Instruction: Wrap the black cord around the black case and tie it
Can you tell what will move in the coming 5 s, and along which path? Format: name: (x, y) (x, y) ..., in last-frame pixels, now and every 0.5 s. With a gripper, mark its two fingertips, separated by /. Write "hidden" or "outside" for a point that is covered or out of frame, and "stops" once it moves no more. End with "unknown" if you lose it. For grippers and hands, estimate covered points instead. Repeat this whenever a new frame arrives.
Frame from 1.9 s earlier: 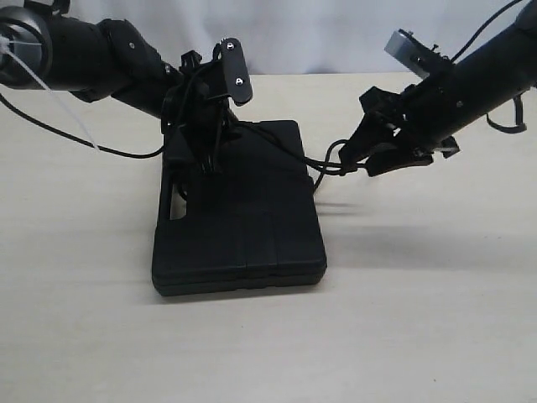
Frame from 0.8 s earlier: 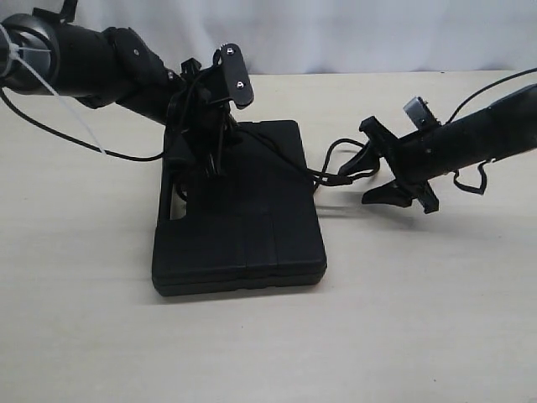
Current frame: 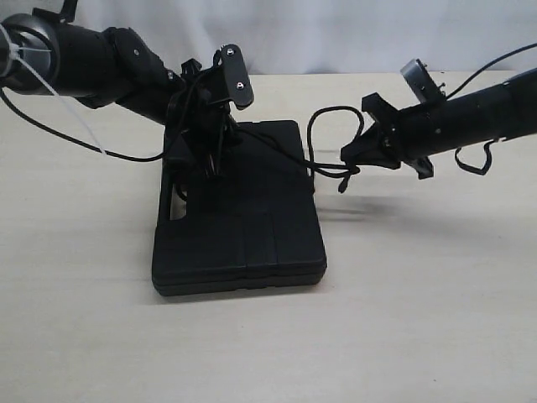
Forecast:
black cord: (274, 152) (276, 160) (279, 164) (279, 165) (279, 165) (279, 165) (280, 165) (283, 169) (288, 179) stops
robot's left gripper: (237, 133)/(239, 141) (236, 141)/(238, 149) (248, 138)/(251, 146) (248, 137)/(251, 146) (248, 138)/(251, 146) (248, 138)/(251, 146) (248, 138)/(251, 146) (245, 130)/(254, 155) (187, 102)/(212, 135) (155, 154)/(179, 183) (120, 165)/(148, 187)
robot's right gripper: (339, 157)/(341, 159) (337, 173)/(353, 180) (352, 187)/(372, 193) (352, 183)/(374, 192) (323, 189)/(340, 210) (329, 194)/(346, 214) (323, 194)/(329, 201) (364, 204)/(366, 206) (413, 182)/(429, 185) (347, 225)/(370, 231) (346, 220)/(349, 221)

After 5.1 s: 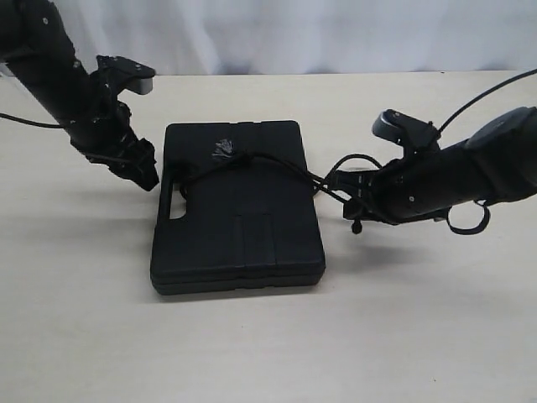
black plastic case: (237, 207) (234, 206) (191, 196) (149, 186) (134, 185) (120, 185) (118, 185) (119, 184) (143, 178) (162, 180) (180, 182)
black cord: (285, 178) (283, 164) (282, 162) (282, 160) (271, 163) (261, 167) (260, 168) (261, 169) (285, 175) (300, 179) (315, 183)
robot's left gripper: (127, 168)/(156, 187) (147, 205)/(180, 211) (151, 195)/(162, 196) (91, 172)/(102, 171) (66, 182)/(77, 180) (62, 180)/(73, 178) (62, 180)/(73, 179) (62, 180)/(73, 179) (80, 182)/(90, 179) (83, 183)/(93, 181) (68, 180)/(95, 173)
robot's right gripper: (343, 212)/(346, 213) (357, 164)/(360, 165) (405, 134)/(407, 135) (512, 120)/(516, 121) outside (362, 133)/(384, 116) (275, 167)/(285, 138) (272, 158)/(273, 155) (331, 146)/(333, 144) (350, 157)/(353, 155) (364, 153)/(367, 151)

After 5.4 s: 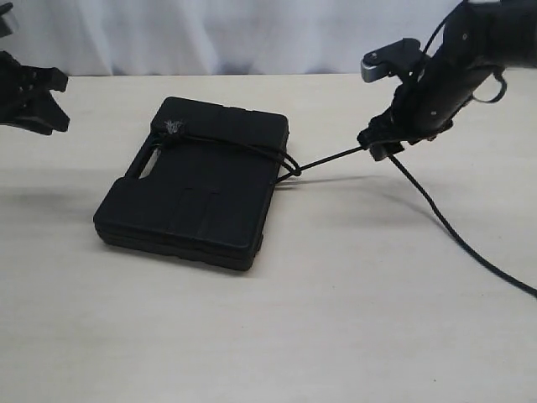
robot's left gripper: (57, 129)/(69, 126) (90, 142)/(91, 142) (64, 142)/(65, 142) outside outside outside outside outside outside outside outside
robot's right gripper: (375, 153)/(408, 140) (469, 192)/(473, 191) (499, 142)/(503, 140) (518, 156)/(522, 155) outside outside outside stops

